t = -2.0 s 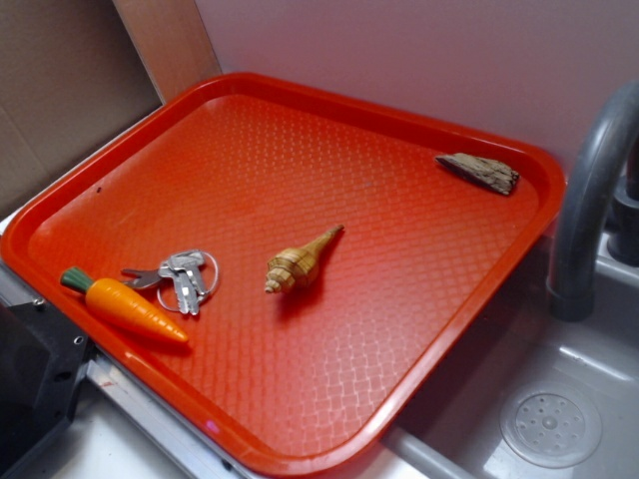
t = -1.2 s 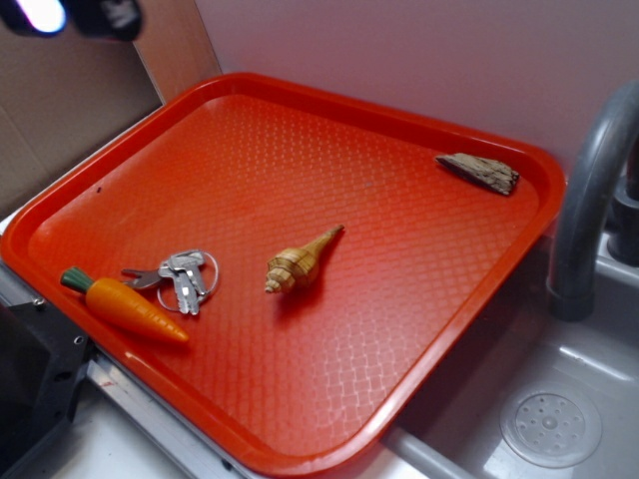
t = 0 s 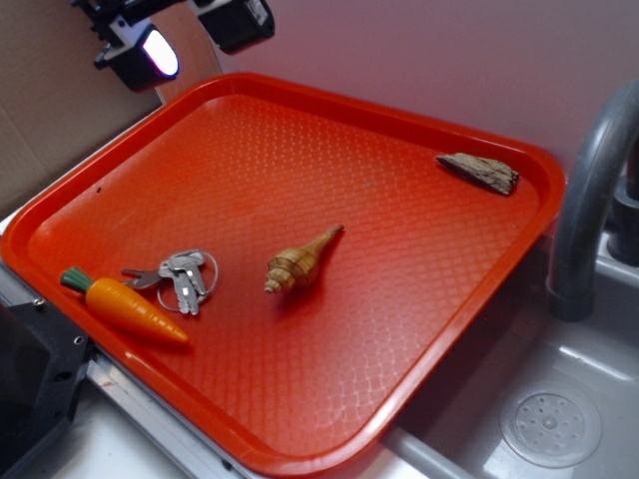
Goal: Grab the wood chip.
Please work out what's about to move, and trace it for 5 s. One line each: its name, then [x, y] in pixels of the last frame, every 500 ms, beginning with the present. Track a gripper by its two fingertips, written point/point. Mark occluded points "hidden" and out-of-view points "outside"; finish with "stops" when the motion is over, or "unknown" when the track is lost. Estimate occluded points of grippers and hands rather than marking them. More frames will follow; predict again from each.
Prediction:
robot's right gripper: [191, 70]/[264, 37] [267, 96]/[342, 70] [357, 135]/[433, 117] [432, 169]/[513, 162] [448, 184]/[530, 189] [376, 177]/[457, 171] [395, 142]/[476, 124] [406, 156]/[486, 147] [413, 160]/[492, 149] [414, 153]/[493, 141] [423, 142]/[500, 132]

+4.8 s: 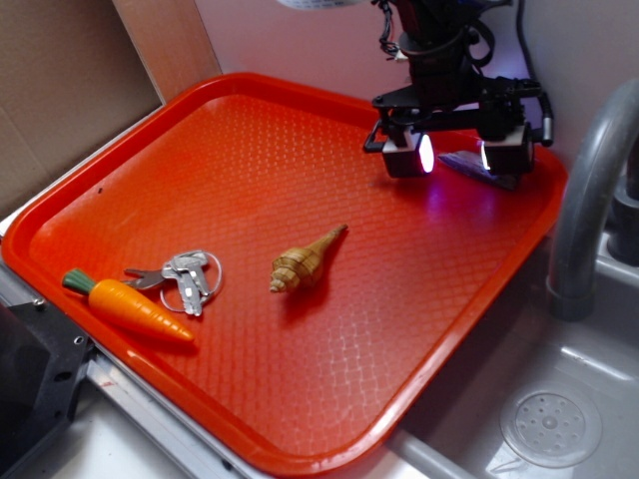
wood chip: [482, 170] [477, 168] [474, 167] [474, 167] [474, 167] [471, 175] [468, 183] [435, 212] [403, 237] stops
tan spiral seashell: [303, 263] [301, 264] [301, 264] [301, 264] [301, 264] [301, 264] [302, 264] [302, 264] [301, 264] [303, 270] [307, 279]
robot's right gripper: [420, 152]/[498, 140] [419, 150]/[496, 140] [351, 185]/[425, 175] [359, 150]/[437, 137] [388, 118]/[464, 103] [392, 127]/[465, 116] [403, 139]/[476, 134] [352, 193]/[426, 186] [331, 182]/[406, 177] [335, 170]/[418, 151] [350, 209]/[430, 199]

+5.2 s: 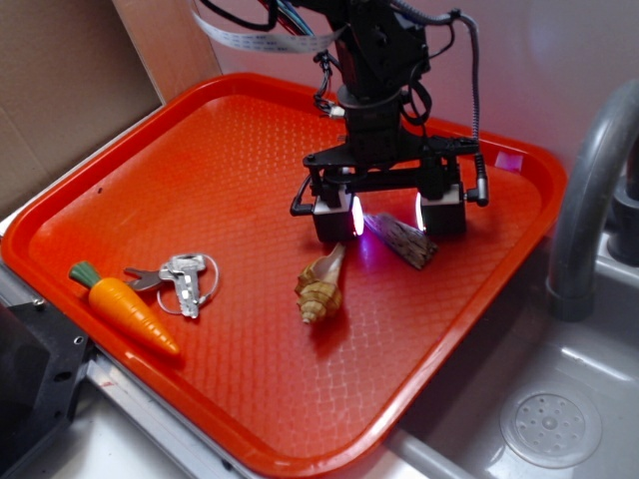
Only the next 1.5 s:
wood chip: [403, 239] [396, 242] [374, 236] [347, 222]
tan spiral seashell: [321, 286] [368, 288] [365, 291] [363, 291]
robot's right gripper: [355, 223]/[436, 212] [372, 230]/[442, 228] [372, 232]/[415, 229] [361, 211]/[401, 213]

